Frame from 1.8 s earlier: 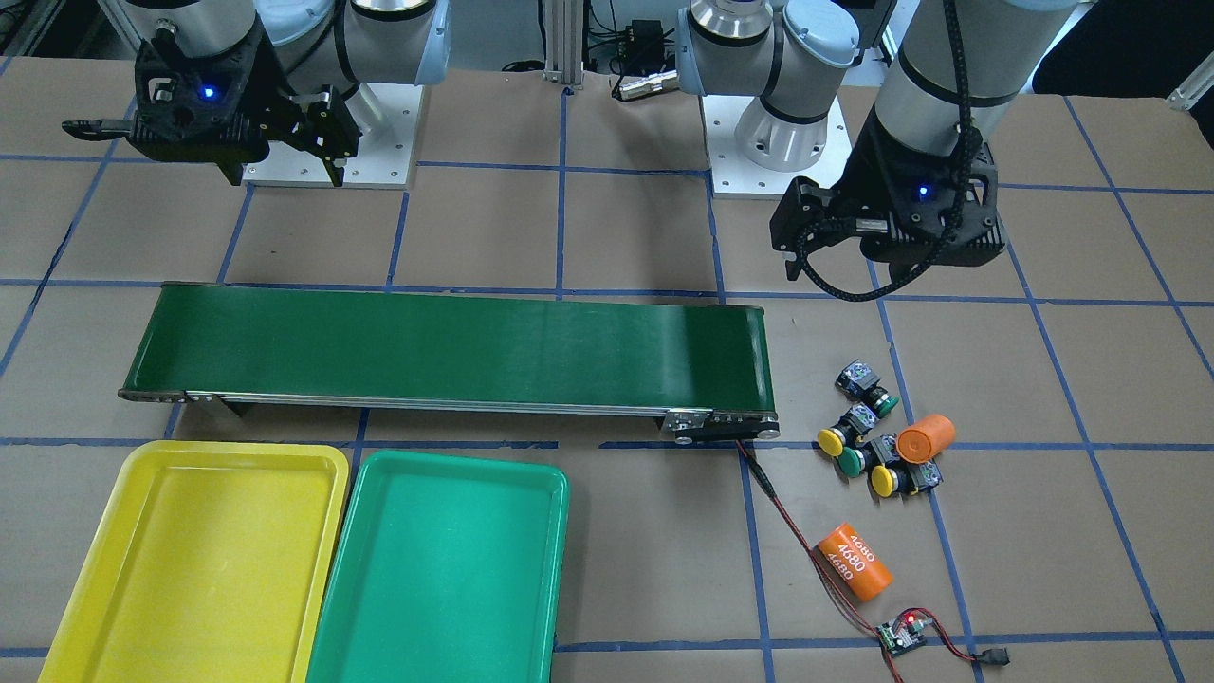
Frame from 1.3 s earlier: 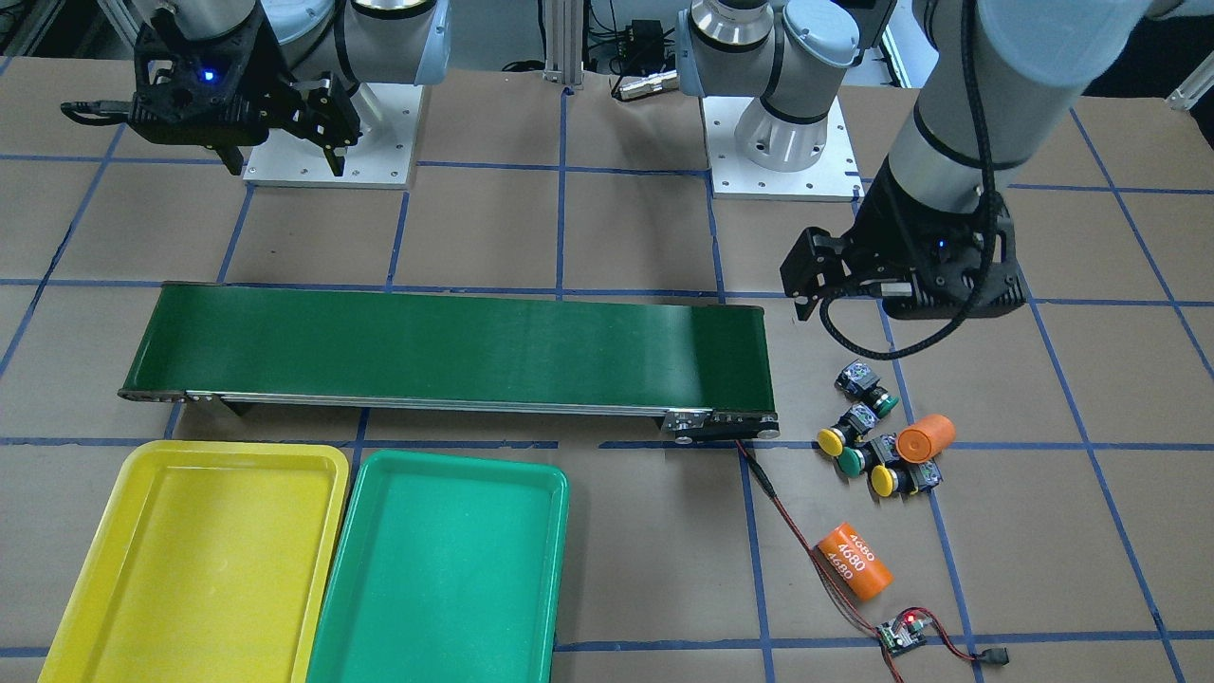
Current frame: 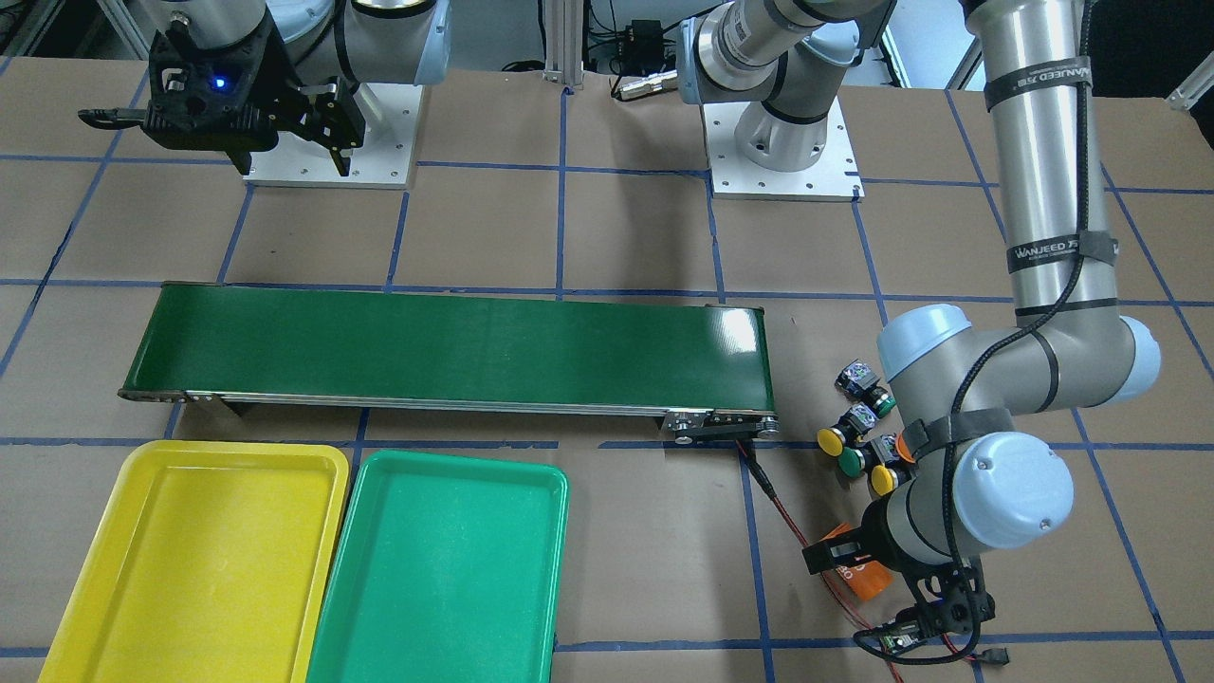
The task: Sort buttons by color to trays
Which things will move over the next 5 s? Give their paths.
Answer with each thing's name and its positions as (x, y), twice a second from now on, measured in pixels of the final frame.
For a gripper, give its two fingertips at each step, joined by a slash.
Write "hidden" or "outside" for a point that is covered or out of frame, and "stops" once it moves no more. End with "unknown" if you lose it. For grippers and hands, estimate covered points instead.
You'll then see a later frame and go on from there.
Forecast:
orange cylinder printed 4680: (854, 562) (859, 548) (864, 534) (811, 472) (736, 401) (695, 361) (680, 351) (656, 347) (640, 345) (624, 343) (608, 342)
robot's left gripper: (885, 542)/(818, 560) (877, 549)/(831, 562) (876, 544)/(842, 553) (808, 454)/(768, 445) (729, 389)/(704, 358) (711, 382)/(699, 348) (695, 370)/(685, 337) (688, 376)/(670, 318) (757, 386)/(722, 324) (906, 423)/(849, 362) (968, 452)/(918, 392)

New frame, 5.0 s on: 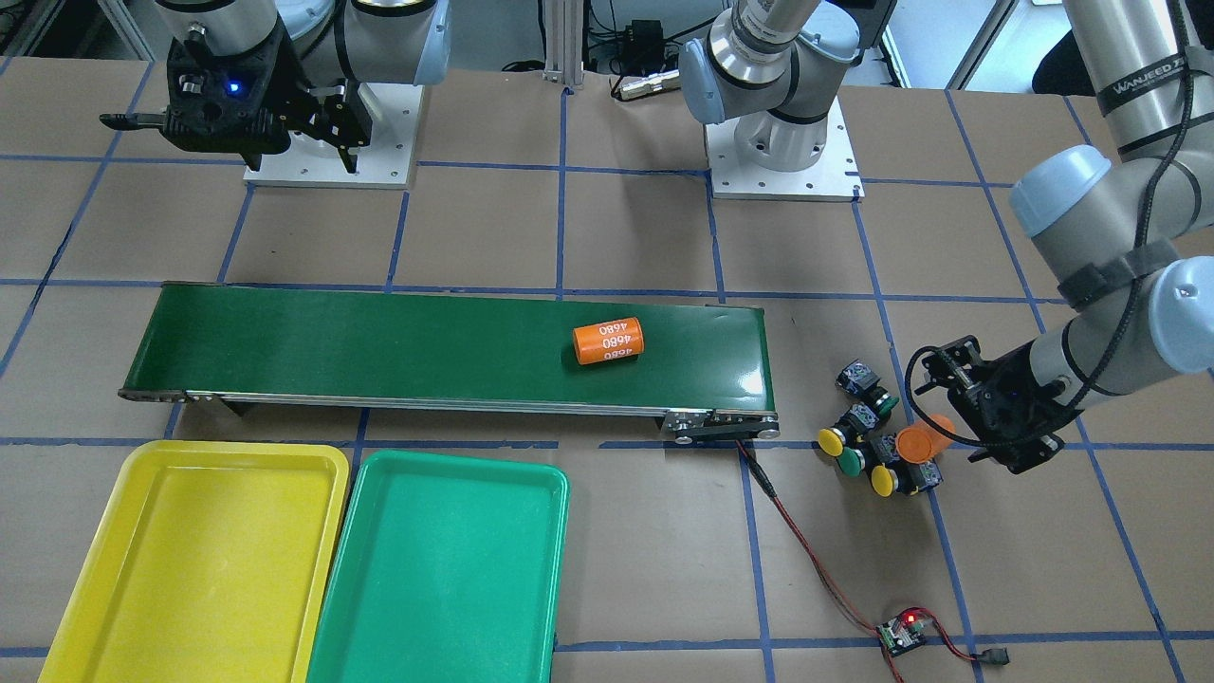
orange cylinder printed 4680: (607, 341) (590, 341) (572, 340) (554, 340) (536, 339) (519, 338) (503, 338) (487, 338) (472, 337) (456, 336) (441, 336)
plain orange cylinder: (924, 438) (928, 439) (931, 440) (906, 416) (838, 374) (750, 343) (711, 338) (693, 344) (677, 349) (663, 347) (648, 347)
robot's left gripper: (969, 453)/(920, 393) (967, 466)/(927, 406) (931, 462)/(900, 413) (938, 443)/(917, 410) (813, 382)/(801, 344) (717, 354)/(711, 321) (706, 357)/(698, 325) (718, 365)/(698, 305) (836, 379)/(793, 320) (940, 398)/(873, 368) (907, 376)/(846, 377)

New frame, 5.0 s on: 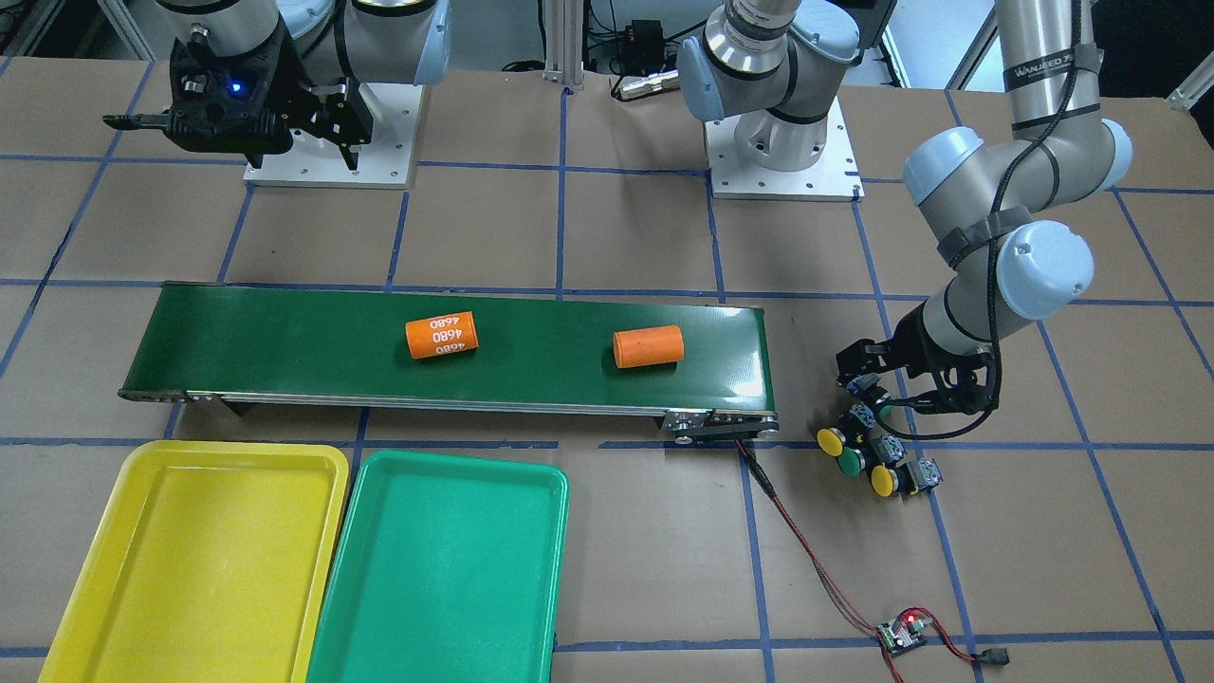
orange cylinder printed 4680: (440, 336) (424, 335) (408, 334) (393, 334) (378, 334) (364, 333) (349, 332) (334, 332) (318, 332) (302, 331) (286, 330)
plain orange cylinder: (647, 347) (631, 346) (615, 346) (600, 345) (587, 345) (572, 344) (558, 344) (543, 343) (528, 343) (512, 343) (495, 342)
green push button: (867, 387) (872, 389) (877, 392) (874, 383) (865, 370) hidden hidden hidden (650, 364) (634, 364) (618, 364)
robot's left gripper: (905, 374)/(844, 377) (889, 380)/(834, 388) (885, 391)/(852, 395) (898, 376)/(870, 379) (827, 367)/(794, 362) (731, 367)/(701, 358) (704, 371)/(661, 356) (817, 389)/(744, 366) (958, 457)/(888, 416) (968, 500)/(909, 450) (967, 508)/(922, 450)

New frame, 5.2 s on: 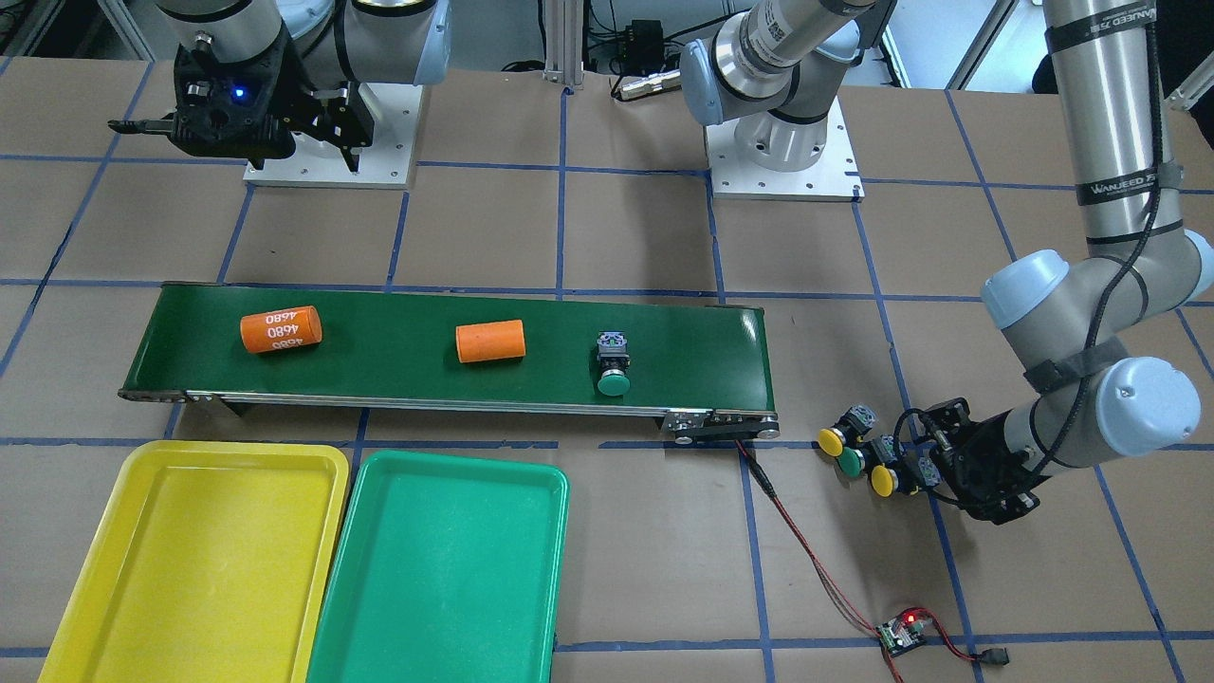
orange cylinder printed 4680: (281, 330) (264, 328) (247, 328) (230, 327) (214, 326) (197, 325) (180, 324) (164, 323) (148, 323) (102, 344) (73, 365)
plain orange cylinder: (489, 341) (472, 341) (456, 341) (440, 340) (424, 340) (409, 338) (393, 337) (376, 337) (360, 336) (343, 336) (327, 335)
green push button: (613, 364) (596, 363) (580, 362) (564, 361) (547, 361) (531, 360) (515, 360) (499, 359) (483, 359) (466, 357) (457, 357)
yellow push button: (905, 478) (905, 478) (915, 478) (927, 477) (939, 476) (856, 435) (790, 402) (743, 378) (695, 354) (675, 349) (659, 347)
robot's left gripper: (960, 502)/(919, 443) (949, 501)/(913, 441) (941, 503)/(910, 444) (930, 492)/(915, 464) (969, 490)/(948, 462) (879, 418)/(851, 401) (756, 353)/(726, 349) (712, 325)/(685, 332) (717, 317)/(670, 332) (779, 340)/(713, 350) (863, 408)/(797, 410)
robot's right gripper: (352, 166)/(266, 163) (353, 166)/(266, 163) (353, 166)/(266, 163) (352, 166)/(266, 163) (352, 166)/(266, 163) (352, 168)/(266, 165) (357, 179)/(272, 176) (364, 212)/(281, 210) (393, 266)/(313, 268) (456, 312)/(379, 314) (468, 341)/(395, 343)

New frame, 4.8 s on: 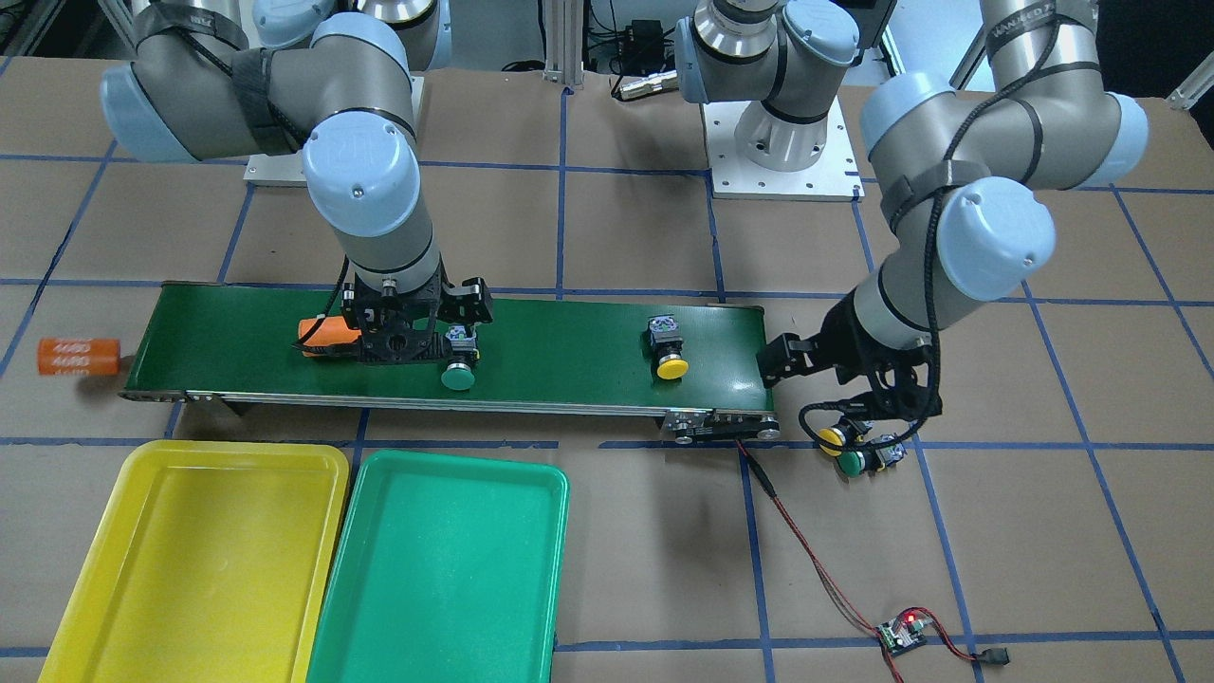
orange cylinder printed 4680: (78, 357) (69, 372) (63, 383) stops
plain orange cylinder: (334, 336) (319, 335) (304, 334) (290, 334) (274, 334) hidden hidden hidden hidden (195, 330) (183, 328)
green push button: (457, 357) hidden hidden hidden hidden hidden hidden (406, 550) stops
yellow push button: (666, 347) (652, 346) (638, 345) (624, 345) (609, 345) (593, 345) (579, 343) (565, 343) (551, 343) (536, 343) (521, 342)
green push button: (871, 455) (871, 455) (871, 455) (871, 455) (871, 455) (871, 455) (870, 455) (866, 455) (796, 410) (725, 365) (688, 355)
robot's left gripper: (830, 375)/(763, 379) (900, 431)/(836, 435) (909, 455)/(847, 458) (908, 459)/(847, 463) (908, 459)/(847, 465) (908, 460)/(848, 466) (900, 454)/(841, 463) (886, 455)/(839, 461) (870, 427)/(816, 428) (755, 359)/(701, 354) (720, 354)/(656, 348)
robot's right gripper: (464, 329)/(389, 331) (471, 355)/(399, 357) (455, 362)/(416, 363) (442, 370)/(410, 371) (422, 440)/(386, 441) (425, 542)/(390, 543) (428, 551)/(377, 551) (430, 530)/(348, 529) (396, 418)/(307, 413) (366, 288)/(280, 280) (367, 274)/(286, 266)

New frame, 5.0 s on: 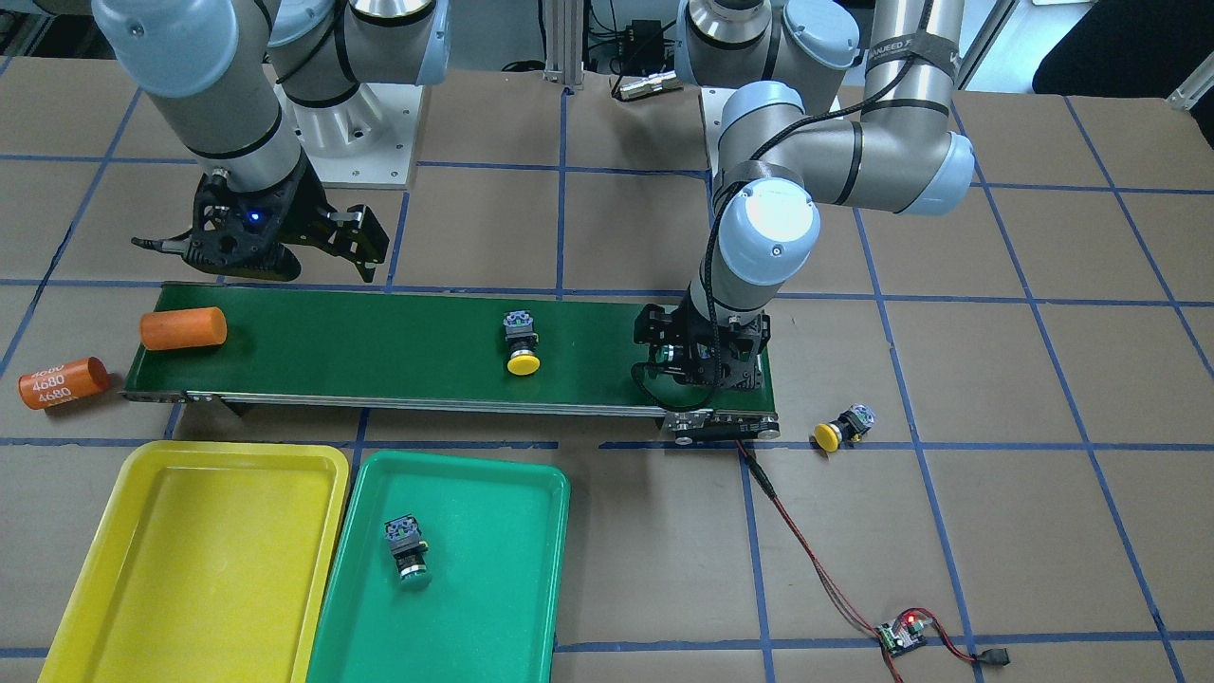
plain orange cylinder: (182, 328) (167, 328) (149, 330) (130, 332) (116, 371) (105, 402) (100, 401) (95, 400) hidden (95, 400) (95, 400)
yellow push button: (520, 341) (506, 341) (491, 341) (475, 341) (462, 344) (429, 350) (336, 369) (244, 389) (165, 506) (174, 537) (176, 544)
green push button: (687, 355) (671, 353) (658, 352) (644, 351) (629, 351) (615, 351) (599, 350) (584, 349) (568, 349) (553, 349) (539, 348)
yellow push button: (844, 427) (844, 427) (844, 427) (844, 427) (844, 427) (844, 426) (845, 422) (845, 417) (783, 357) (714, 349) (687, 356)
robot's left gripper: (720, 355)/(655, 349) (764, 365)/(693, 363) (869, 405)/(808, 420) (895, 412)/(844, 435) (891, 419)/(841, 441) (876, 418)/(826, 439) (864, 417)/(817, 436) (862, 408)/(818, 422) (802, 350)/(749, 354) (734, 340)/(681, 337) (717, 360)/(659, 360)
robot's right gripper: (368, 276)/(288, 268) (394, 318)/(317, 314) (423, 328)/(347, 327) (468, 337)/(396, 341) (487, 338)/(419, 344) (470, 340)/(425, 343) (426, 337)/(393, 337) (273, 392)/(235, 386) (190, 512)/(151, 507) (186, 534)/(132, 528) (182, 478)/(94, 467)

